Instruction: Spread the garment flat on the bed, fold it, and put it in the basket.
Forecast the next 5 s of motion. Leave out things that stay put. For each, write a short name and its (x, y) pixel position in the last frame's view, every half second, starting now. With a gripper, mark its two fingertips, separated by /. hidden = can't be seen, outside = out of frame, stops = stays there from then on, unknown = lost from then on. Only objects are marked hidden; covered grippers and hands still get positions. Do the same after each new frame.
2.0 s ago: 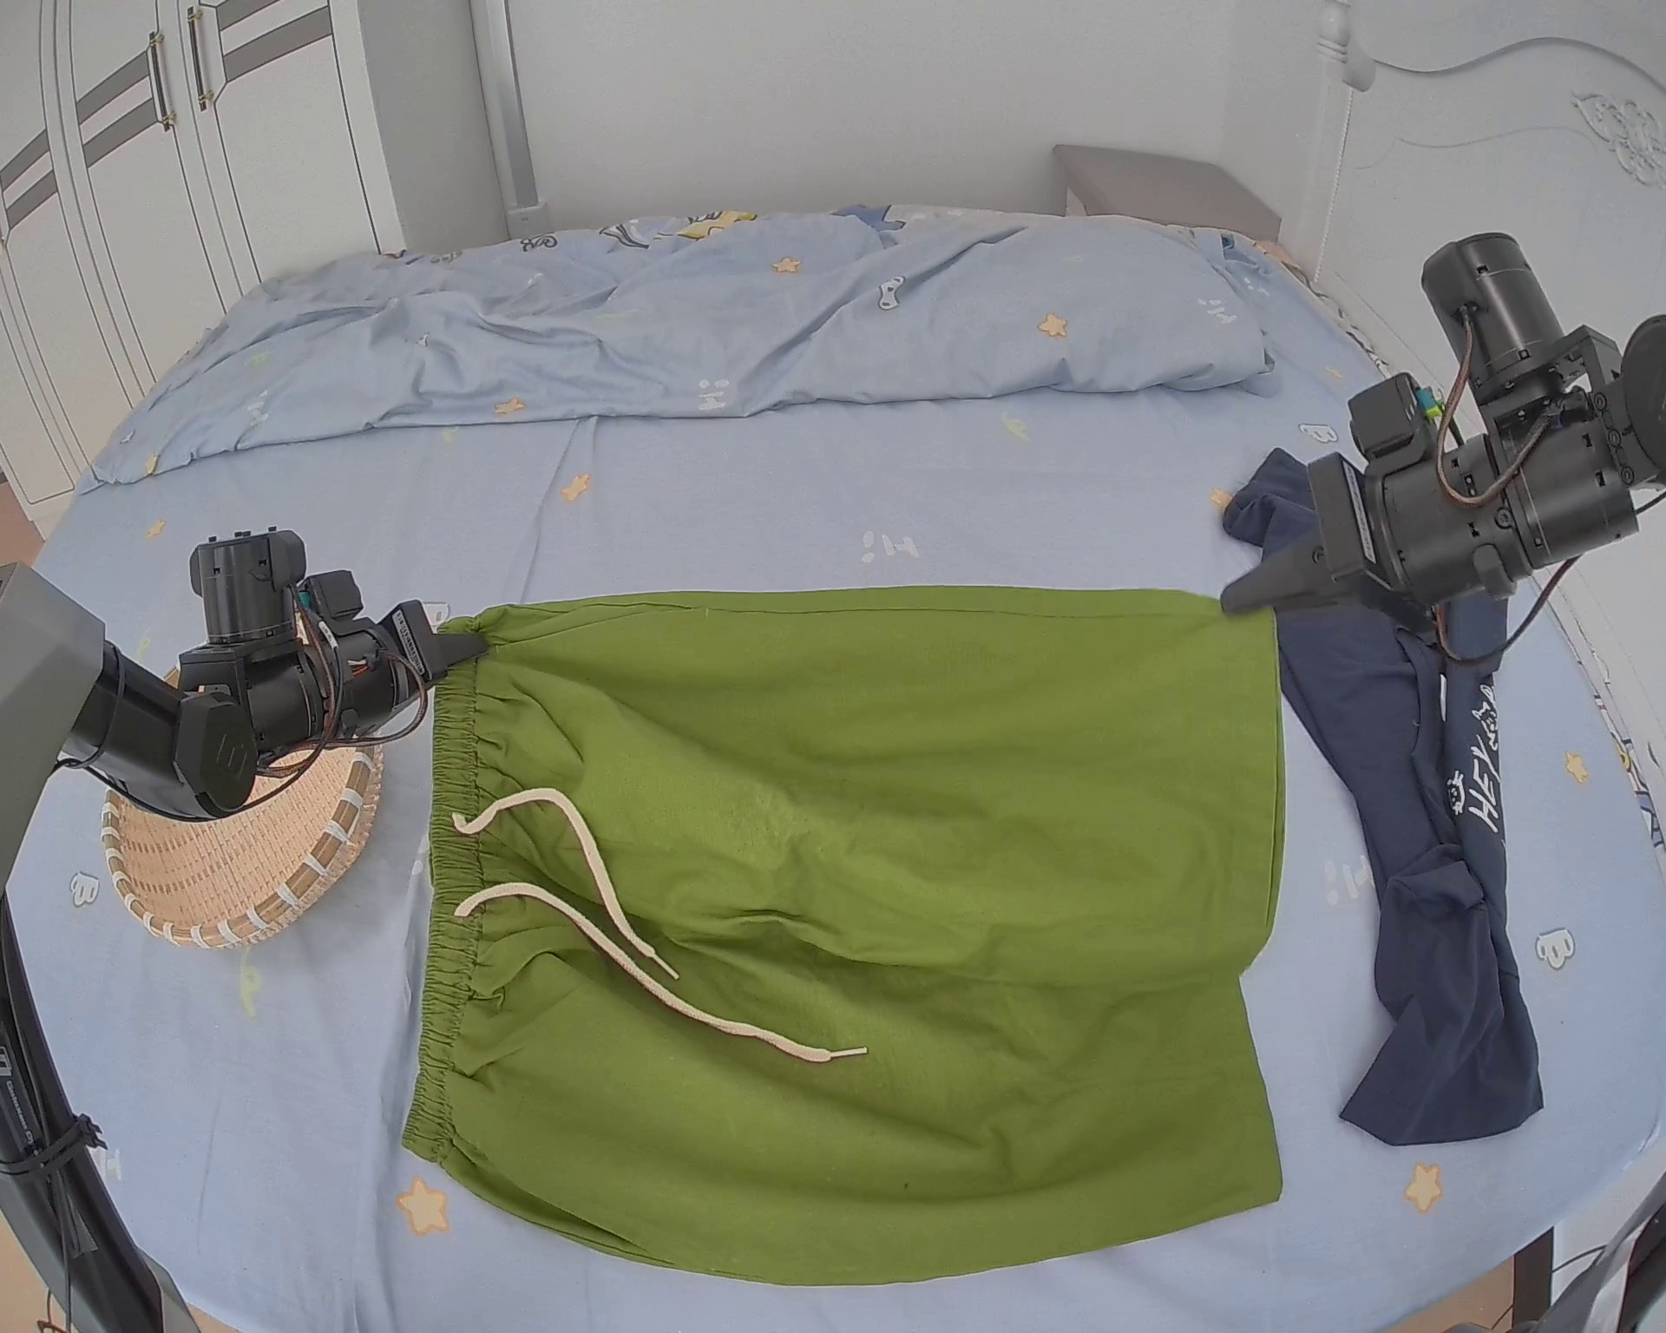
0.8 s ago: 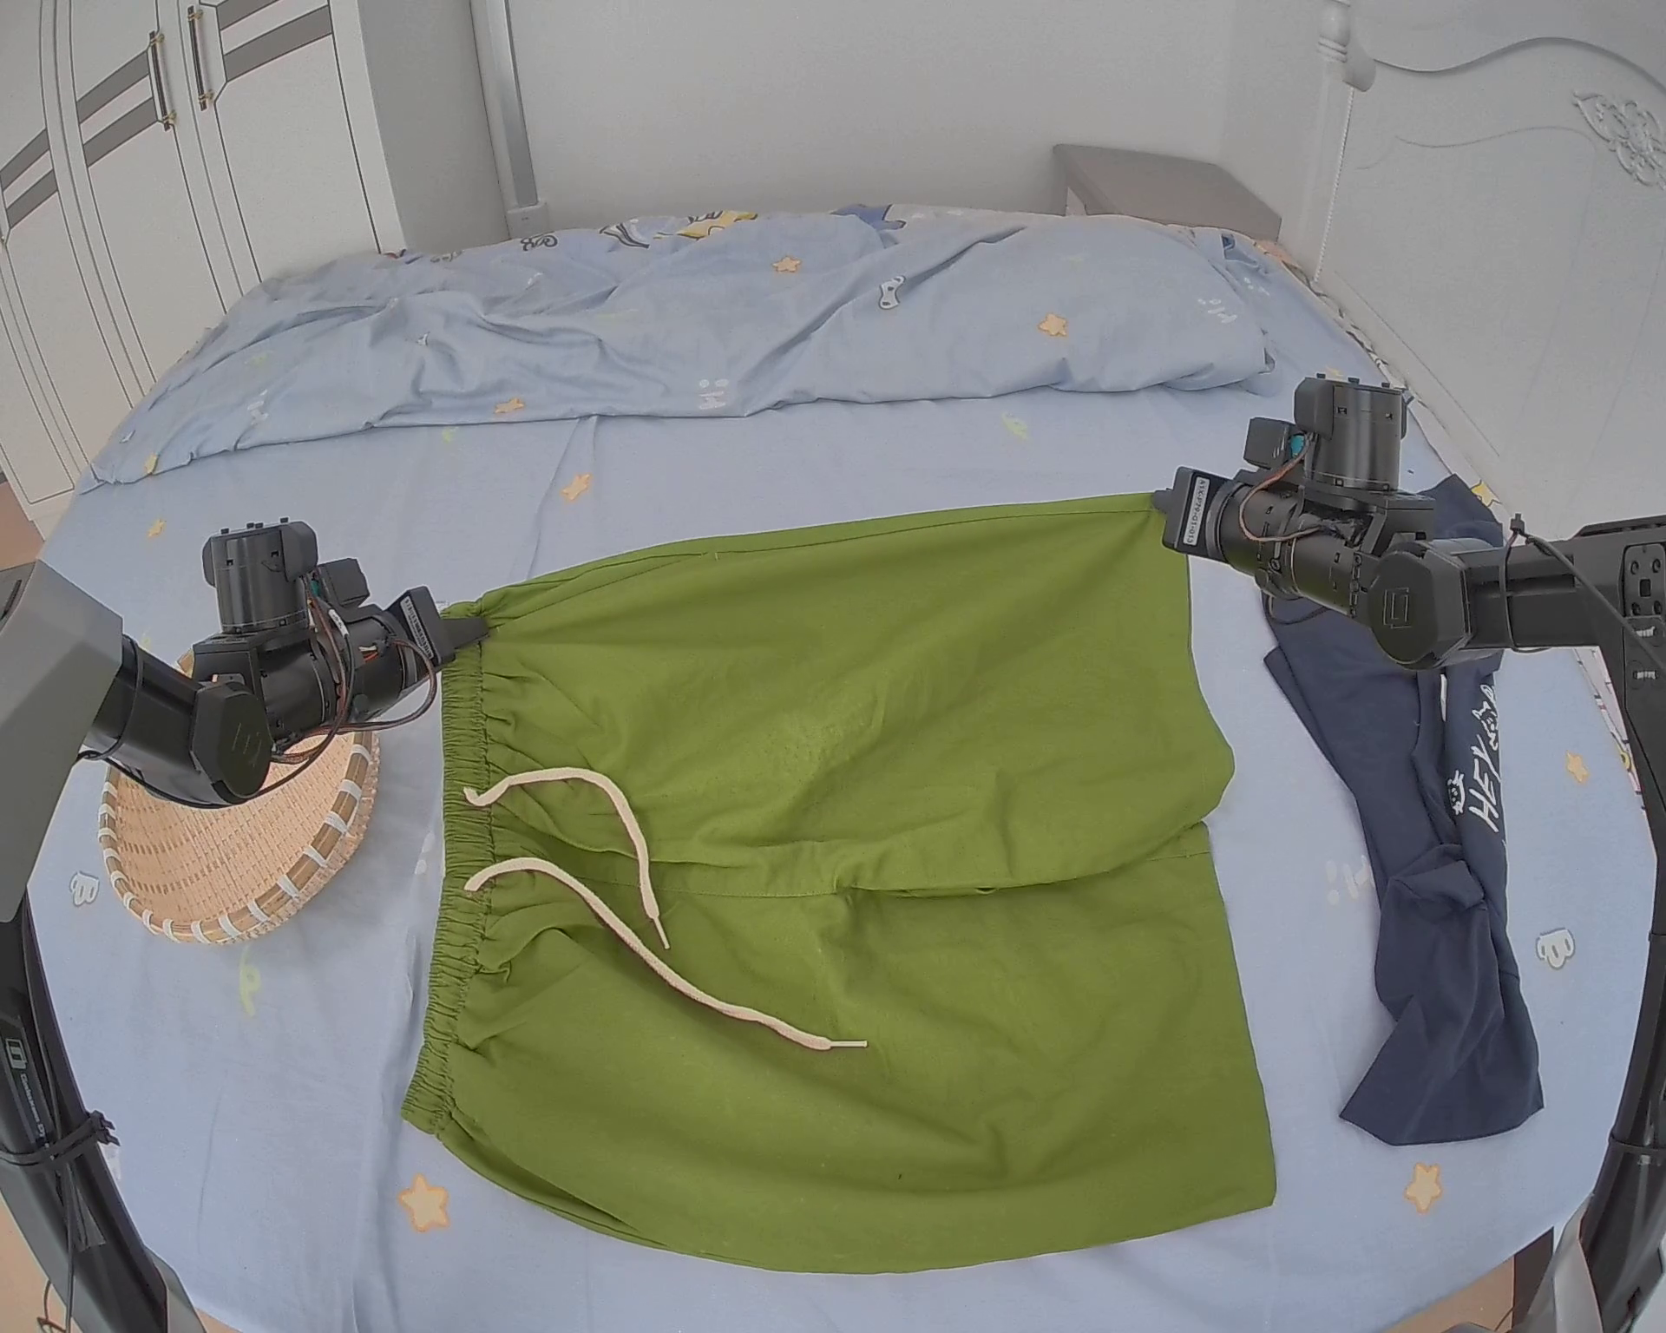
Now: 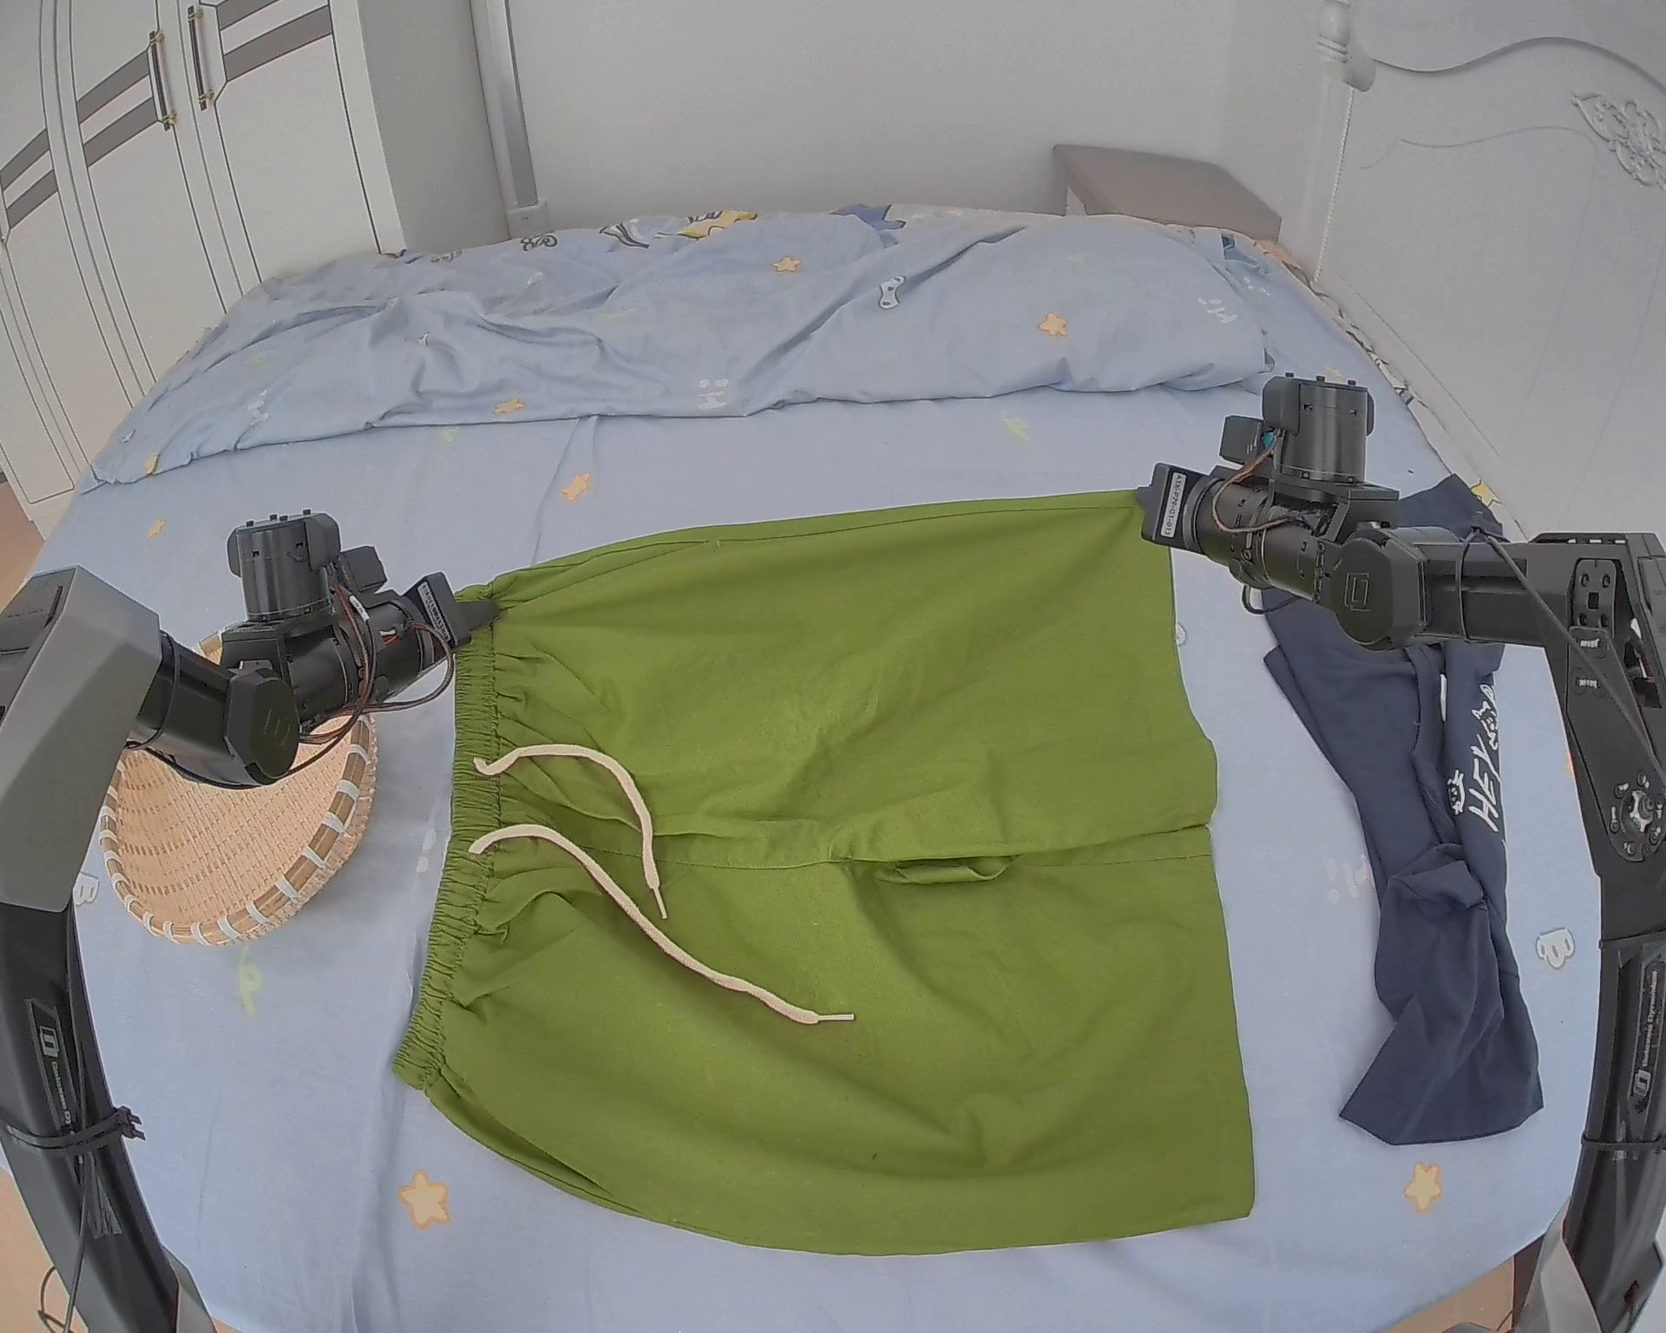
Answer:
green drawstring shorts: (833, 872) (831, 888) (830, 893) (830, 893) (830, 893) (830, 893) (830, 893) (830, 900) stops
robot's left gripper: (468, 610)/(476, 605) (445, 624)/(517, 576) (427, 595)/(508, 543) (413, 817)/(486, 754) (396, 1087)/(454, 1041) (404, 1092)/(462, 1055) (414, 1057)/(458, 1028) (419, 1094)/(425, 1090) (419, 1122)/(426, 1120) stops
robot's right gripper: (1147, 499)/(1156, 501) (1096, 499)/(1192, 519) (1131, 477)/(1227, 515) (1177, 733)/(1264, 781) (1206, 941)/(1276, 969) (1212, 952)/(1280, 976) (1213, 952)/(1281, 975) (1214, 997)/(1283, 1017) (1182, 1181)/(1250, 1172) (1166, 1242)/(1234, 1219) (1150, 1210)/(1204, 1193)

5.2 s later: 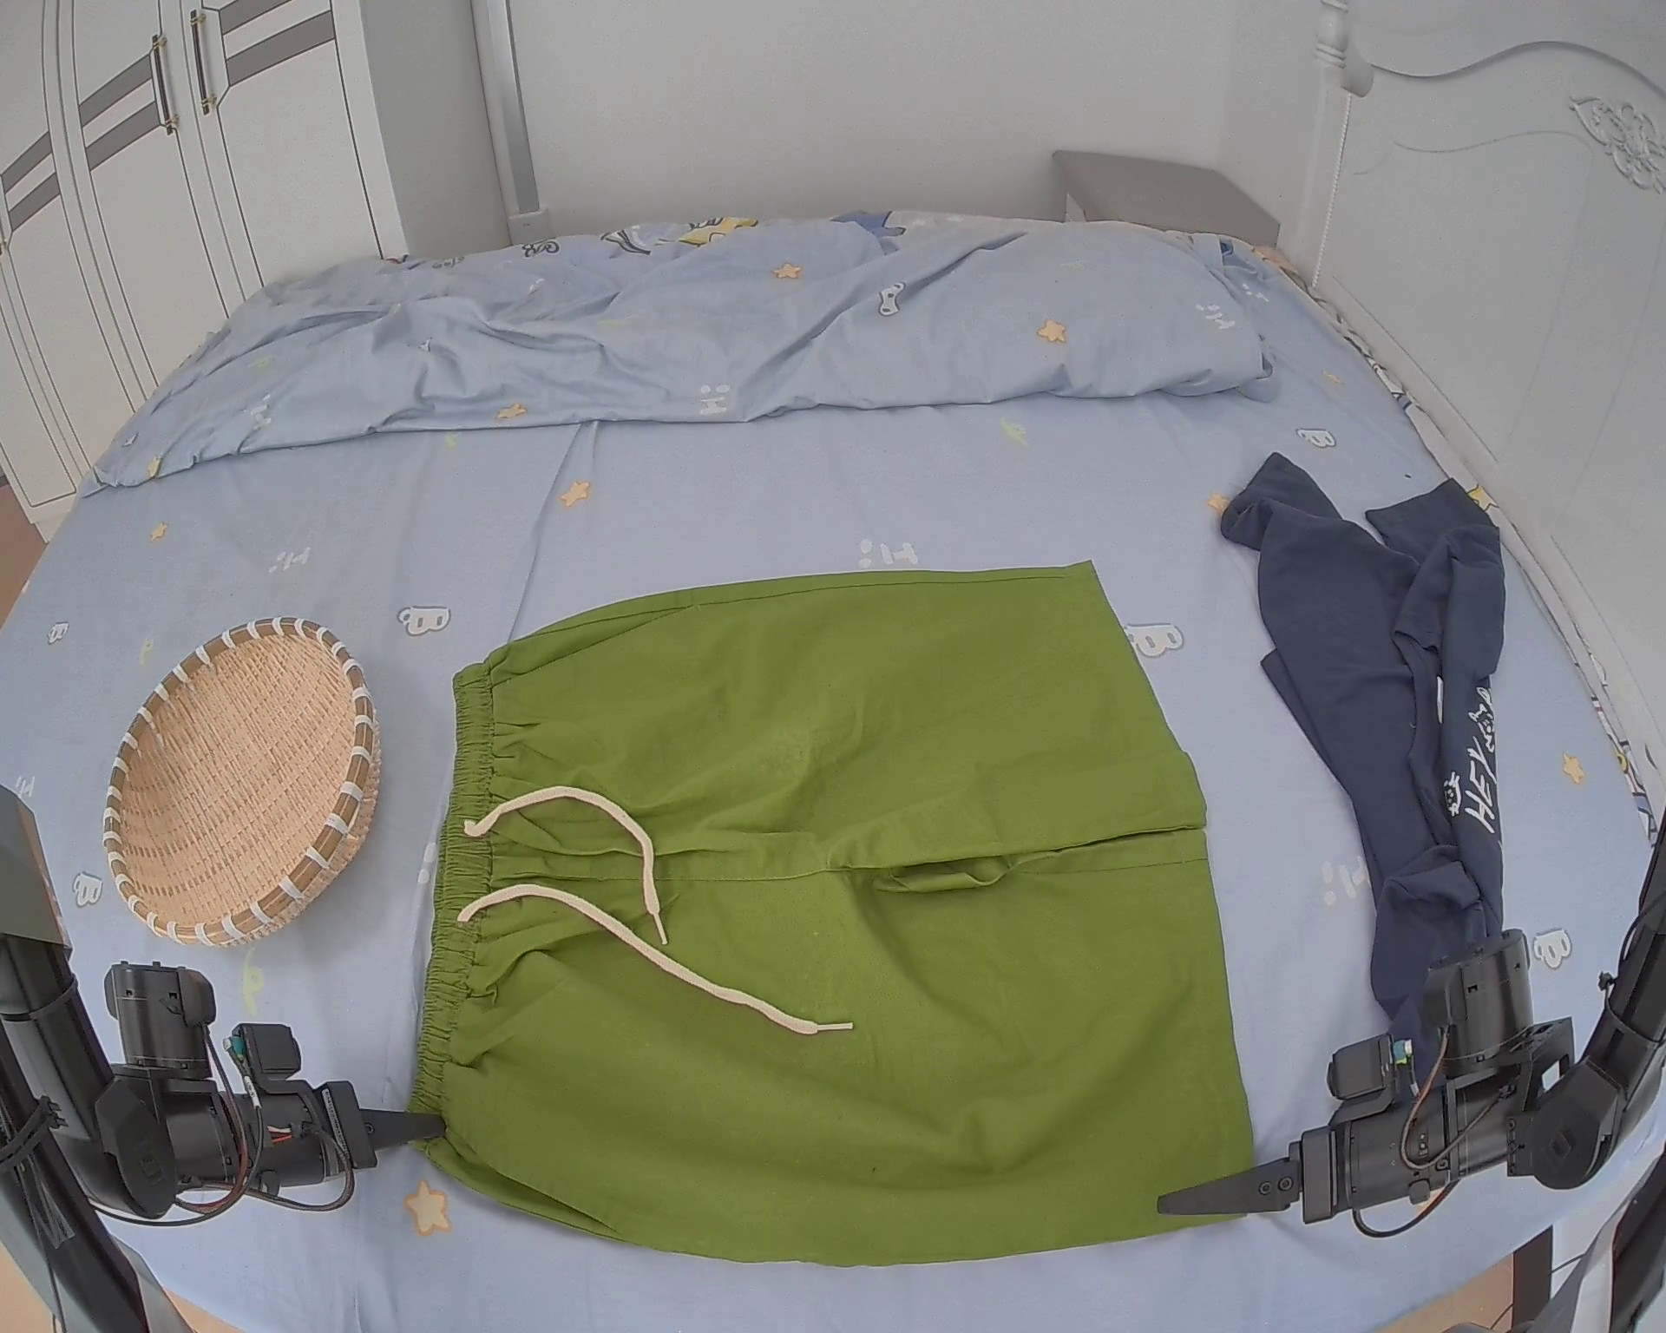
green drawstring shorts: (830, 909) (830, 910) (830, 911) (843, 942) (836, 1008) (828, 1001) (819, 991) (810, 977) stops
robot's left gripper: (424, 1126)/(430, 1123) (423, 1126)/(430, 1124) (416, 1116)/(423, 1114) (408, 1174)/(414, 1169) (386, 1262)/(392, 1258) (351, 1285)/(359, 1282) (292, 1161)/(299, 1155) (307, 1048)/(314, 1040) (338, 1076)/(345, 1068) (343, 1099)/(351, 1092) (349, 1105)/(356, 1098)
robot's right gripper: (1159, 1211)/(1211, 1196) (1192, 1221)/(1203, 1218) (1209, 1220)/(1214, 1219) (1258, 1273)/(1263, 1272) outside (1307, 1326)/(1312, 1323) (1377, 1040)/(1379, 1040) (1352, 801)/(1354, 803) (1265, 1026)/(1311, 1047) (1155, 1038)/(1230, 1088) (1133, 1021)/(1188, 1018)

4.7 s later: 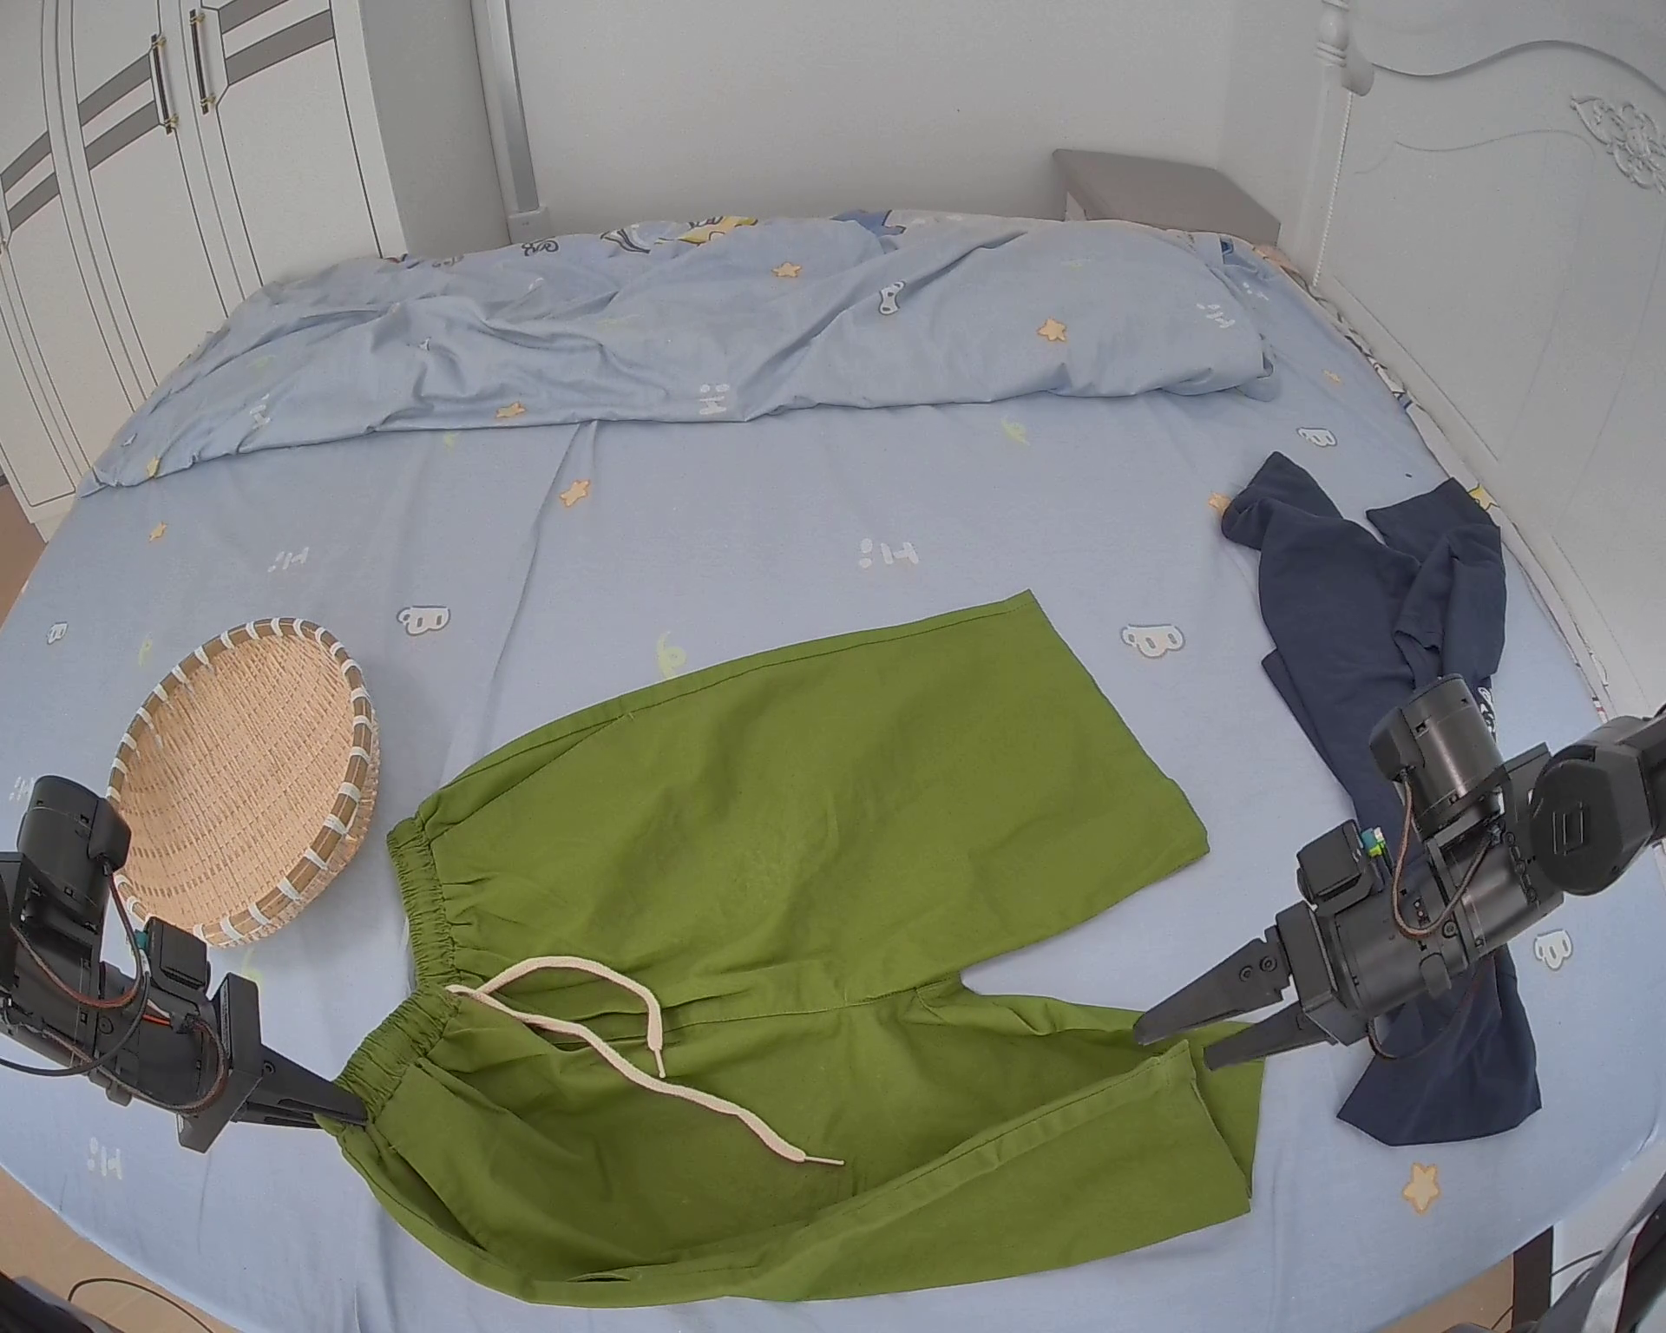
green drawstring shorts: (807, 979) (807, 975) (807, 974) (807, 974) (807, 974) (807, 974) (822, 940) (841, 897) (849, 828) (841, 794) (836, 797)
robot's left gripper: (346, 1105)/(353, 1098) (348, 1098)/(356, 1091) (349, 1083)/(357, 1077) (349, 1083)/(356, 1076) (349, 1082)/(357, 1075) (349, 1081)/(356, 1074) (348, 1077)/(355, 1070) (340, 1024)/(347, 1016) (350, 898)/(357, 887) (360, 862)/(367, 850) (366, 833)/(373, 821)
robot's right gripper: (1134, 1038)/(1201, 1063) (1141, 1027)/(1190, 1006) (1140, 1096)/(1187, 1058) (1137, 1091)/(1185, 1056) (1119, 1087)/(1166, 1048) (1146, 1082)/(1149, 1080) (1155, 1035)/(1158, 1033) (1180, 790)/(1183, 790) (1198, 515)/(1201, 517) (1155, 448)/(1158, 450) (1131, 468)/(1134, 470)

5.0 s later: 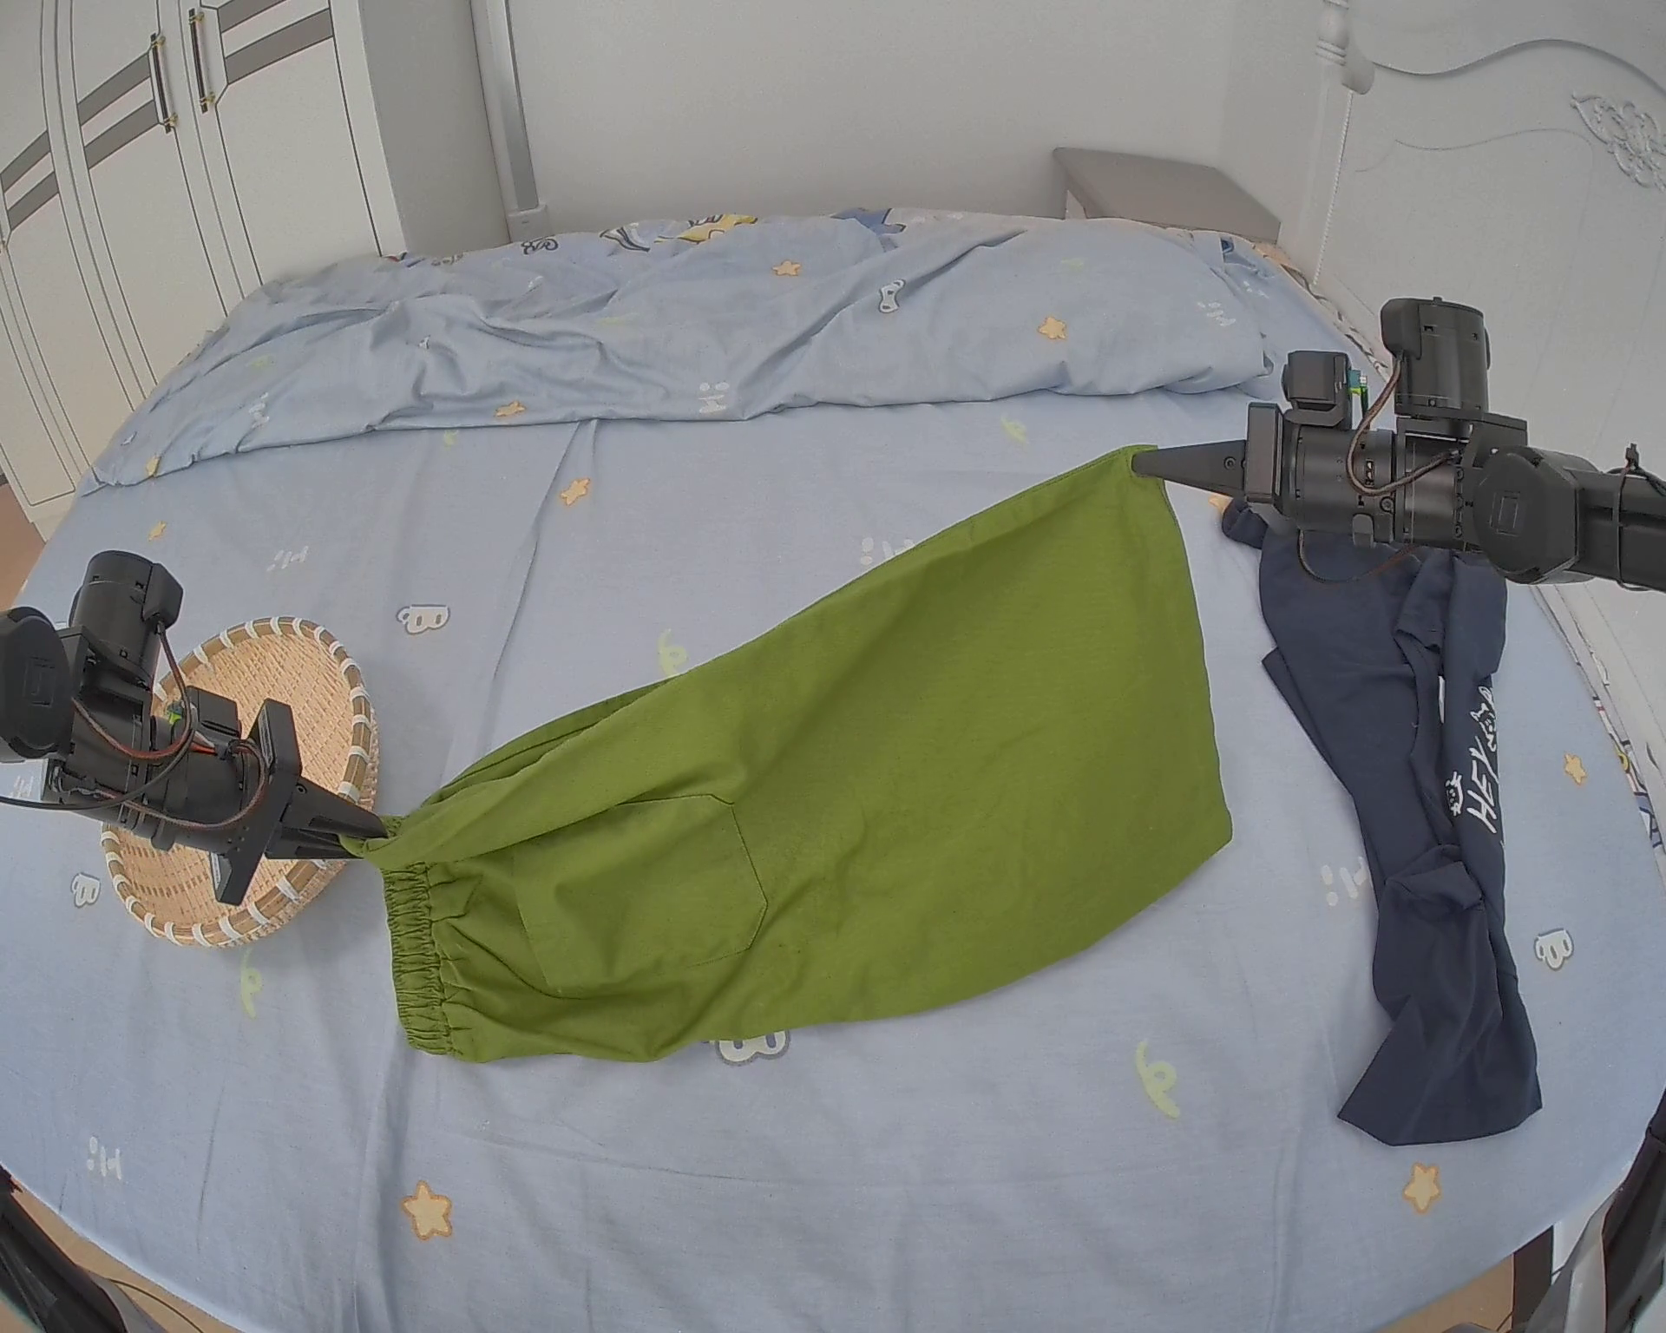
green drawstring shorts: (836, 797) (831, 805) (828, 807) (809, 828) (802, 836) stops
robot's left gripper: (366, 833)/(373, 821) (375, 829)/(382, 818) (371, 829)/(378, 818) (346, 867)/(408, 762) (345, 906)/(412, 817) (393, 980)/(459, 928) (392, 986)/(453, 933) (410, 968)/(468, 919) (428, 957)/(483, 915) (449, 959)/(488, 914) (464, 926)/(470, 915)
robot's right gripper: (1131, 468)/(1134, 470) (1098, 498)/(1102, 500) (1084, 504)/(1094, 508) (1027, 500)/(1094, 525) (1089, 547)/(1155, 586) (1194, 579)/(1244, 637) (1211, 570)/(1259, 631) (1211, 570)/(1259, 631) (1210, 574)/(1258, 634) (1209, 570)/(1257, 631) (1163, 648)/(1216, 693)

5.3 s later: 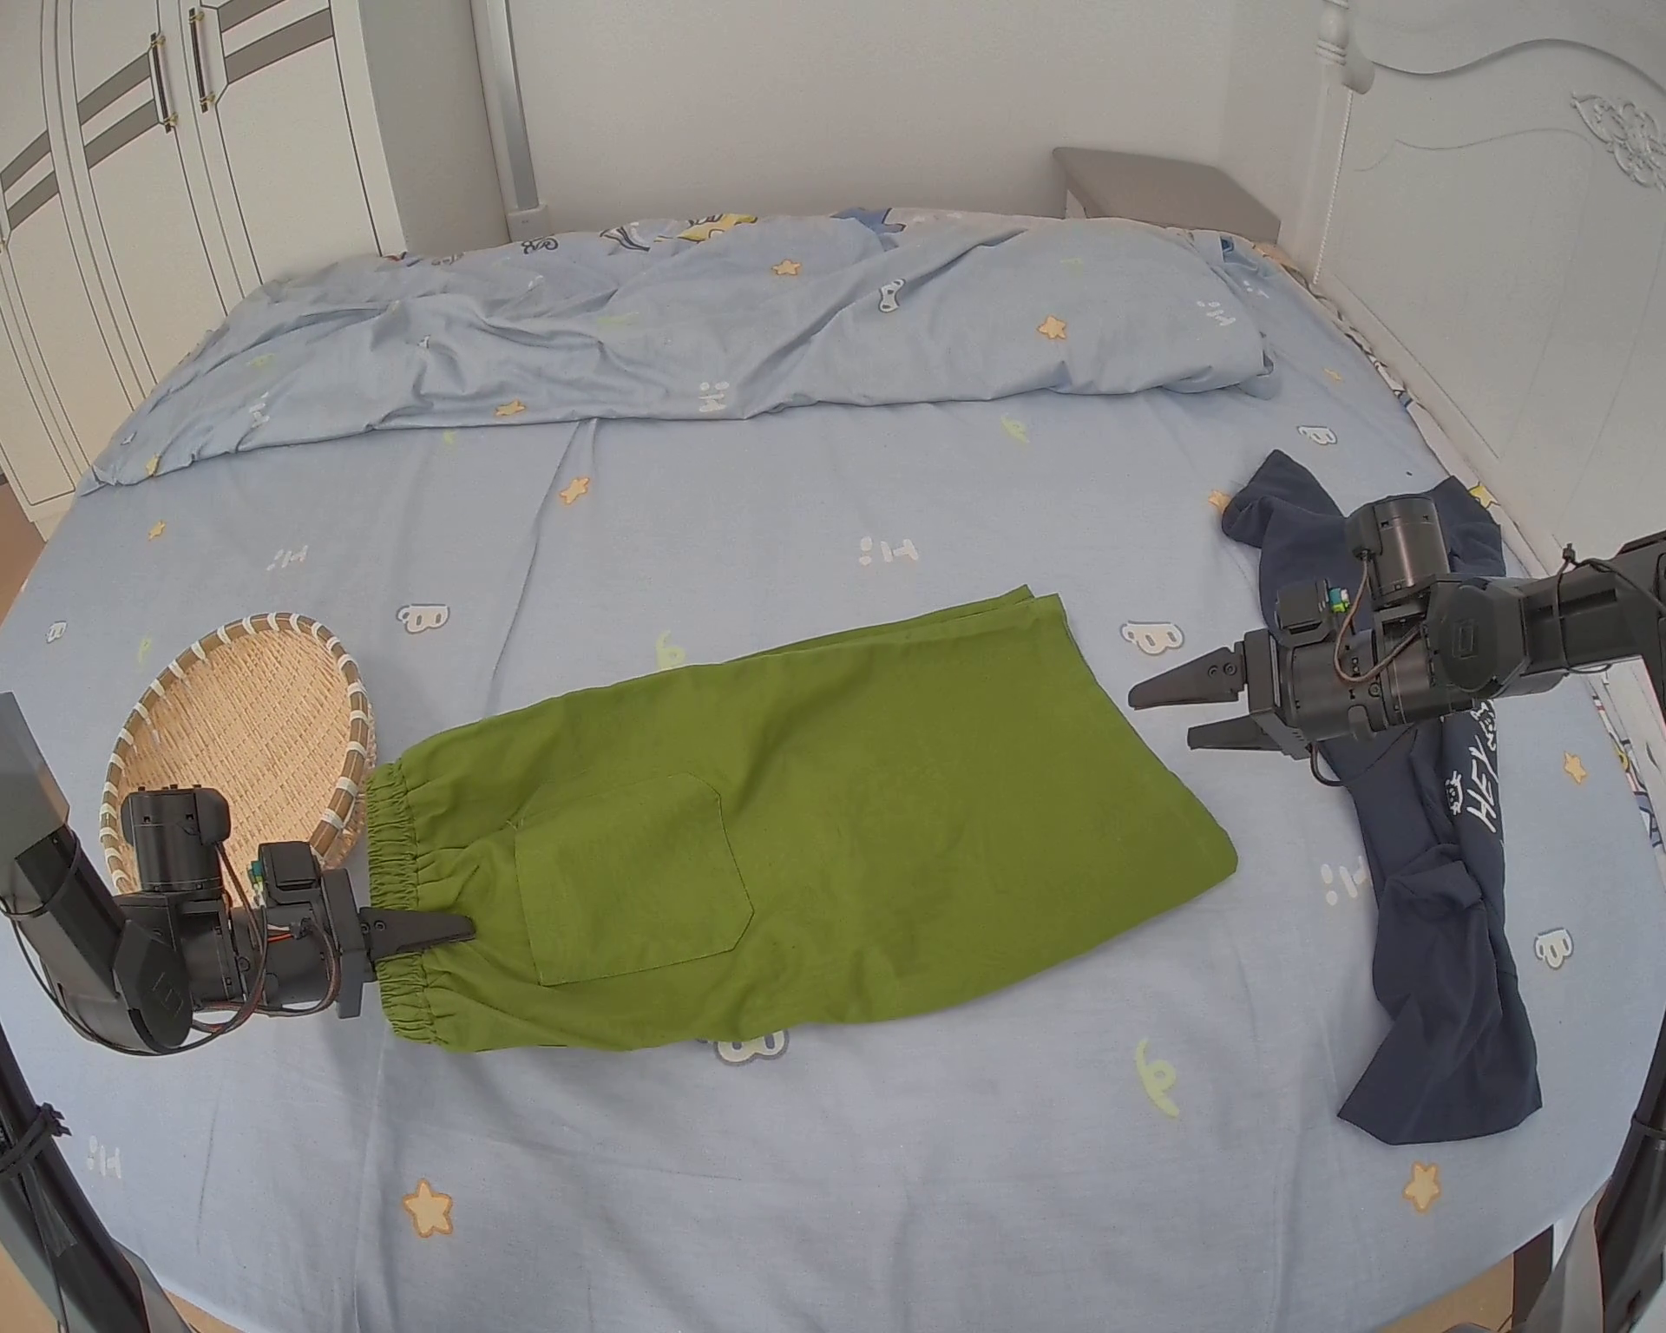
green drawstring shorts: (794, 836) (794, 836) (794, 837) (794, 838) (795, 838) (796, 838) (805, 851) (825, 883) (819, 978) (812, 1074) (802, 1115)
robot's left gripper: (456, 928)/(459, 917) (454, 930)/(457, 919) (457, 932)/(460, 921) (458, 934)/(461, 923) (458, 934)/(462, 924) (458, 934)/(462, 924) (456, 927)/(459, 916) (454, 955)/(456, 939) (430, 1083)/(436, 1072) (399, 1148)/(409, 1142) (398, 1164)/(408, 1159)
robot's right gripper: (1126, 703)/(1182, 740) (1118, 731)/(1174, 768) (1084, 774)/(1141, 807) (1072, 801)/(1129, 831) (1081, 794)/(1123, 834) (1106, 813)/(1111, 817) (1118, 805)/(1123, 809) (1161, 845)/(1165, 850) (1202, 1029)/(1206, 1032) (1213, 1136)/(1217, 1136) (1177, 1161)/(1223, 1162)

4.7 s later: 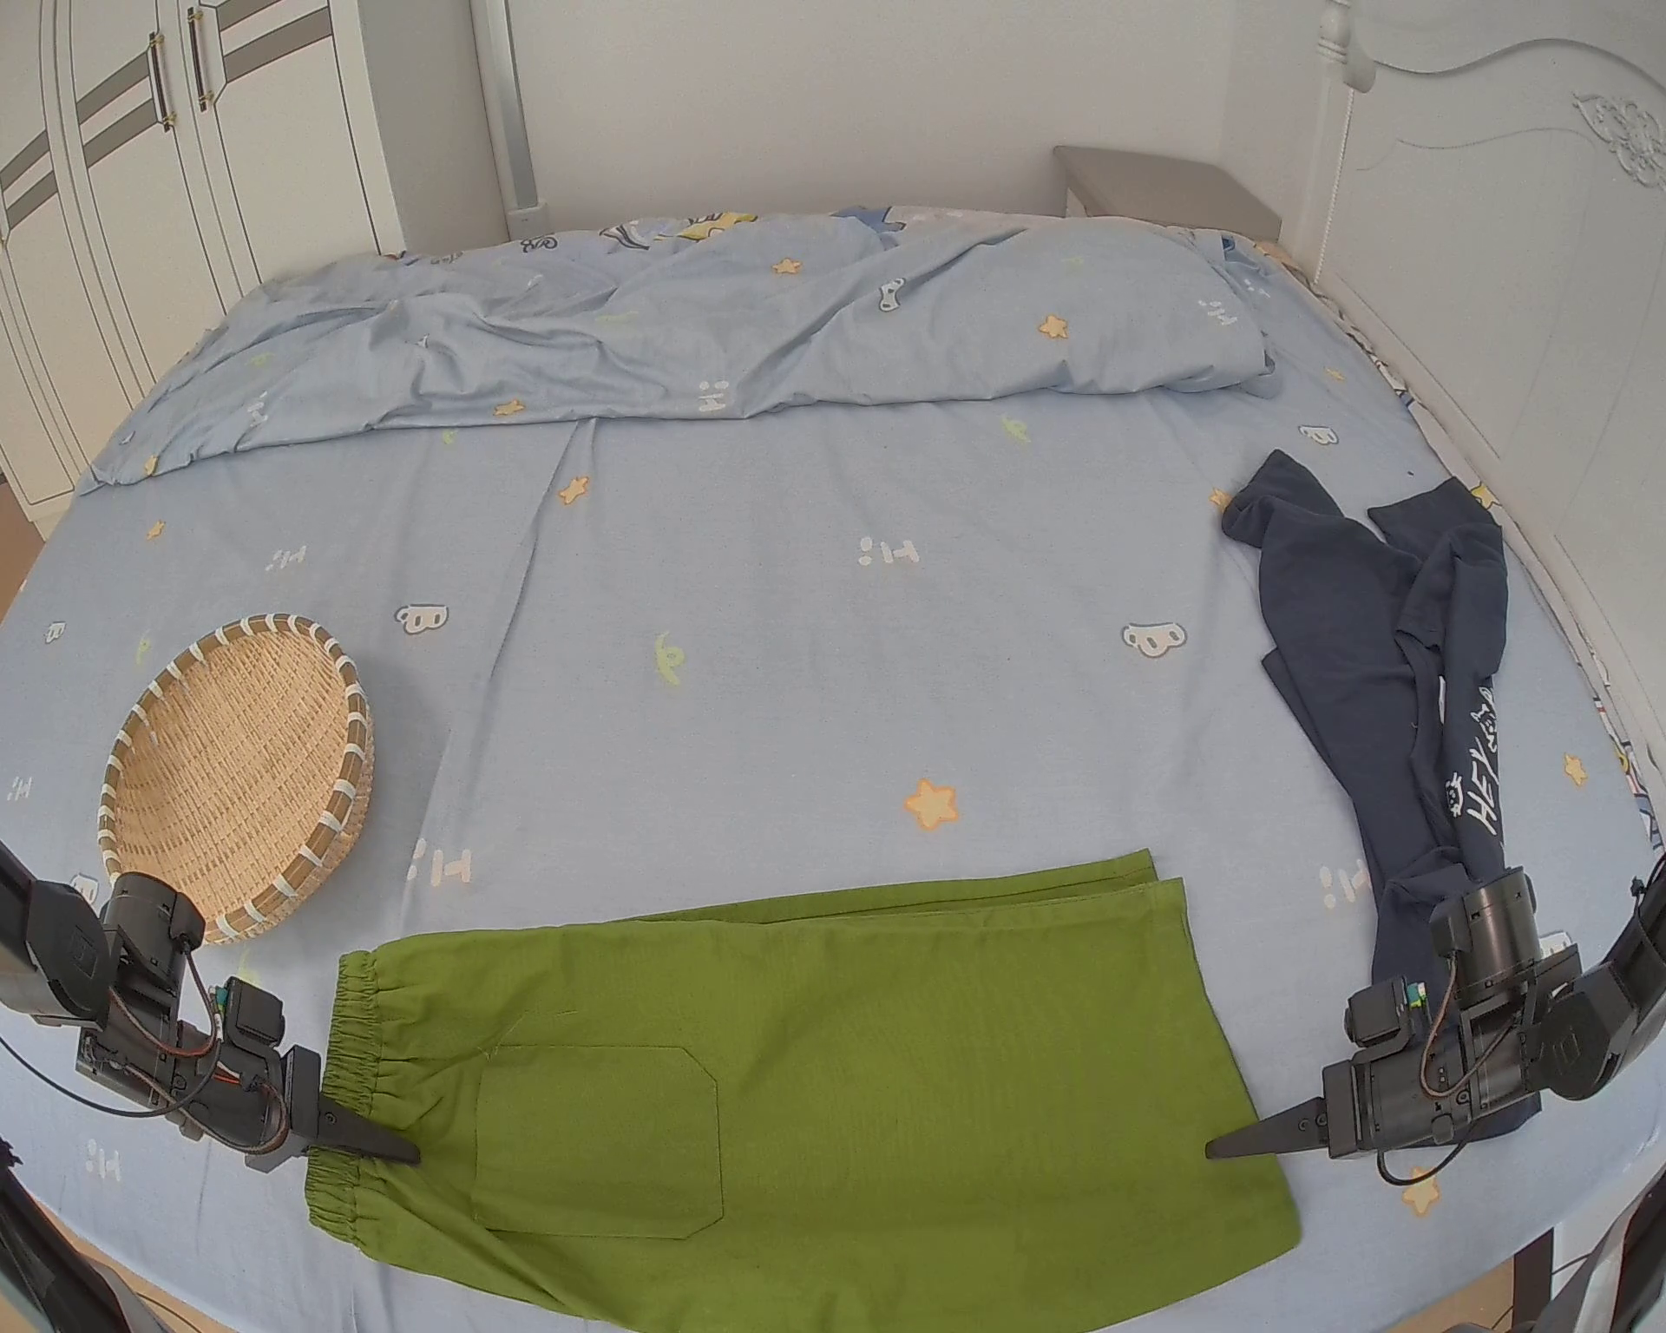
green drawstring shorts: (810, 1112) (796, 1117) (743, 1111) (640, 1091) (604, 1075) (668, 1069) (732, 1080) (761, 1095) (780, 1107) stops
robot's left gripper: (397, 1150)/(407, 1145) (387, 1159)/(399, 1155) (318, 1106)/(338, 1112) (184, 992)/(203, 997) (215, 974)/(235, 979) (382, 961)/(407, 961) (563, 1054)/(594, 1058) (705, 1056)/(738, 1063) (726, 1096)/(838, 1128) (850, 964)/(1037, 1002) (661, 1063)/(837, 1110)
robot's right gripper: (1202, 1152)/(1211, 1152) (1185, 1146)/(1233, 1147) (1252, 936)/(1325, 935) (1259, 901)/(1334, 898) (1257, 901)/(1332, 897) (1259, 900)/(1334, 896) (1250, 909)/(1326, 905) (1247, 914)/(1324, 909) stops

